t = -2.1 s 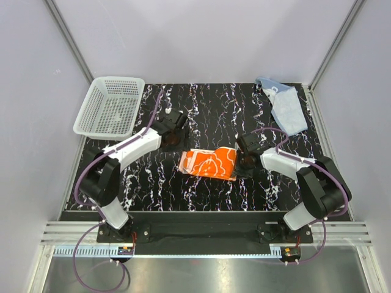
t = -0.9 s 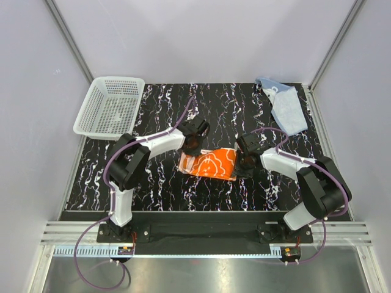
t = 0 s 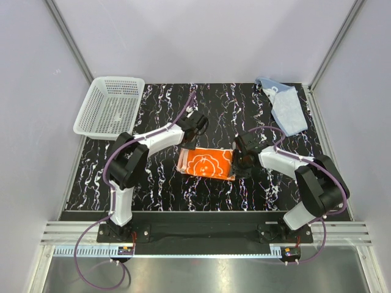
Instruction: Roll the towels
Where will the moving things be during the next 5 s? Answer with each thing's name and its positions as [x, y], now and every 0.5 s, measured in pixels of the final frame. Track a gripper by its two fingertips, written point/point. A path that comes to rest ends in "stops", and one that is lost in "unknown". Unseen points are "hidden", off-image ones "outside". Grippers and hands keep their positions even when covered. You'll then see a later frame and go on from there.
robot's left gripper: [181, 145]/[188, 147] [174, 138]/[186, 140] [192, 161]/[199, 162] [187, 164]/[193, 164] [178, 161]/[186, 160] [180, 142]/[192, 141] [177, 152]/[189, 151] [174, 148]/[186, 148] [184, 155]/[192, 156] [186, 167]/[193, 168] [175, 165]/[185, 165]
robot's right gripper: [229, 176]/[236, 178] [228, 169]/[244, 172] [220, 168]/[221, 169] [225, 175]/[225, 175] [226, 171]/[230, 173] [217, 154]/[218, 154] [221, 157]/[221, 158] [223, 158]/[225, 159] [219, 157]/[220, 157] [221, 173]/[221, 173] [225, 175]/[225, 175]

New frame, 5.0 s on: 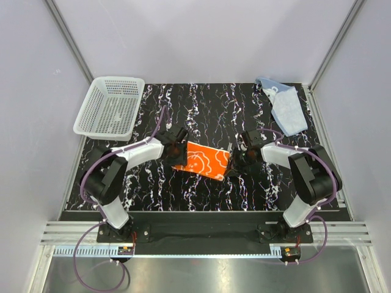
robot's left gripper: [175, 165]/[185, 164] [189, 152]/[204, 155] [211, 172]/[223, 179] [213, 177]/[223, 184] [218, 177]/[219, 178] [213, 179]/[213, 179] [211, 180]/[211, 180] [211, 181]/[211, 181] [207, 179]/[218, 185] [216, 179]/[226, 186] [215, 176]/[225, 183]
robot's right gripper: [225, 175]/[225, 175] [235, 154]/[245, 158] [254, 158]/[263, 163] [253, 163]/[263, 168] [253, 164]/[263, 169] [240, 159]/[250, 165] [223, 165]/[231, 172] [220, 166]/[222, 168] [223, 167]/[223, 167] stops

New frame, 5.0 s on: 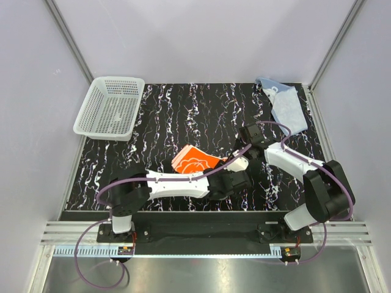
robot's left gripper: [214, 176]/[224, 183] [213, 178]/[218, 182] [215, 184]/[216, 184] [212, 186]/[213, 186] [213, 190]/[214, 190] [208, 190]/[208, 190] [206, 187]/[207, 187] [206, 187]/[207, 187] [201, 188]/[209, 185] [182, 186]/[196, 184] [181, 186]/[194, 186]
robot's right gripper: [224, 166]/[224, 166] [225, 167]/[225, 167] [225, 170]/[226, 171] [232, 166]/[234, 167] [235, 158]/[238, 159] [220, 169]/[221, 170] [212, 169]/[213, 169] [209, 172]/[209, 172] [210, 172]/[210, 172] [211, 173]/[211, 173] [216, 165]/[217, 166]

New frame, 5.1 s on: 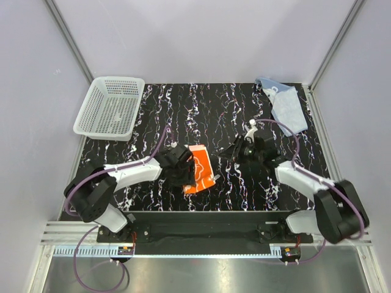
orange patterned towel: [197, 169] [198, 166] [197, 164] [195, 162] [195, 161] [195, 161] [195, 160] [196, 159] [199, 157] [202, 156] [205, 158]
robot's left gripper: [183, 185]/[195, 185] [192, 182]/[203, 181] [190, 181]/[202, 180] [175, 178]/[185, 179] [200, 174]/[209, 180] [199, 180]/[207, 185] [196, 176]/[204, 182] [190, 174]/[199, 180] [197, 174]/[203, 179] [204, 175]/[205, 176] [211, 179]/[212, 180]
robot's right gripper: [219, 155]/[221, 156] [212, 177]/[213, 177] [207, 175]/[208, 176] [207, 173]/[208, 173] [207, 172]/[208, 172] [207, 172]/[208, 172] [206, 172]/[207, 172] [207, 171]/[208, 171] [213, 169]/[213, 169] [220, 165]/[220, 166] [237, 153]/[241, 155]

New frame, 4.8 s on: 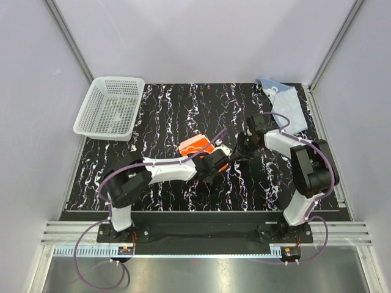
orange patterned towel: [203, 156] [209, 162] [211, 165] [211, 165] [210, 166] [208, 166] [208, 167] [210, 167] [212, 168] [215, 169] [218, 171]
robot's left gripper: [207, 176]/[208, 177] [214, 184]/[215, 184] [219, 181]/[220, 180] [220, 179]/[221, 177] [220, 177]/[222, 175] [213, 178]/[219, 174] [208, 173]/[220, 174] [214, 178]/[224, 181] [215, 175]/[225, 178] [223, 177]/[223, 177] [225, 182]/[225, 182]
robot's right gripper: [231, 158]/[235, 159] [241, 145]/[252, 150] [232, 166]/[241, 171] [224, 169]/[231, 173] [224, 169]/[224, 169] [224, 169]/[224, 169] [224, 169]/[224, 169] [225, 169]/[225, 169] [227, 170]/[227, 170] [228, 171]/[228, 171] [224, 165]/[236, 167]

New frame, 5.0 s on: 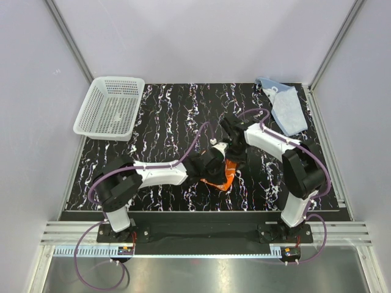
orange patterned towel: [218, 171] [216, 171] [211, 167] [210, 166] [209, 164] [208, 164] [209, 164] [209, 164] [209, 162] [210, 161] [213, 162]
robot's left gripper: [226, 181]/[226, 181] [217, 182]/[217, 182] [211, 177]/[211, 177] [210, 176]/[210, 176] [207, 176]/[211, 173] [200, 167]/[208, 167] [212, 176]/[221, 180] [211, 179]/[220, 183] [211, 177]/[219, 181] [216, 175]/[216, 175] [218, 180]/[218, 180]
robot's right gripper: [225, 167]/[236, 169] [235, 146]/[247, 150] [228, 170]/[235, 176] [216, 169]/[221, 173] [216, 170]/[217, 171] [220, 168]/[221, 168] [220, 170]/[221, 170] [220, 170]/[221, 171] [220, 169]/[221, 170] [217, 165]/[225, 169] [231, 146]/[243, 153]

